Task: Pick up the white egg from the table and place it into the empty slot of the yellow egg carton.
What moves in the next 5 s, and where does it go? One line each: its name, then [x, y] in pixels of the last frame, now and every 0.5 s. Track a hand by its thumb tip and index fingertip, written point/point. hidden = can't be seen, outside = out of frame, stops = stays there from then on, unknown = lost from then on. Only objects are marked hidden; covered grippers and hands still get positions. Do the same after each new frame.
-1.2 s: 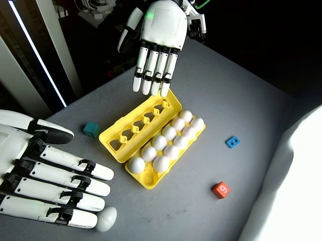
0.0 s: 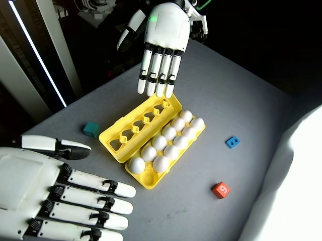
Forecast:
white egg: hidden hidden hidden hidden hidden hidden hidden hidden [125, 196] [143, 178] [148, 172]
left robot hand: [91, 150]/[135, 192] [97, 170]/[133, 208] [103, 189]/[131, 224] [101, 195]/[129, 225] [99, 200]/[128, 227] [98, 205]/[126, 228] [98, 210]/[126, 229] [106, 204]/[132, 222] [119, 190]/[142, 208] [135, 170]/[158, 192] [142, 164]/[163, 186]

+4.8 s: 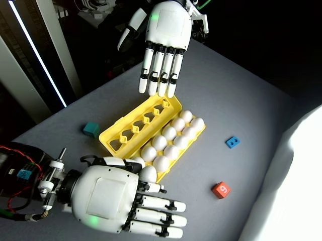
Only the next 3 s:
white egg: [147, 175] [149, 168] [150, 162] [150, 174] [149, 177] stops
left robot hand: [141, 166]/[163, 189] [143, 160]/[164, 182] [146, 152]/[164, 176] [146, 150]/[164, 174] [148, 147]/[171, 173] [121, 160]/[144, 192] [100, 171]/[123, 207]

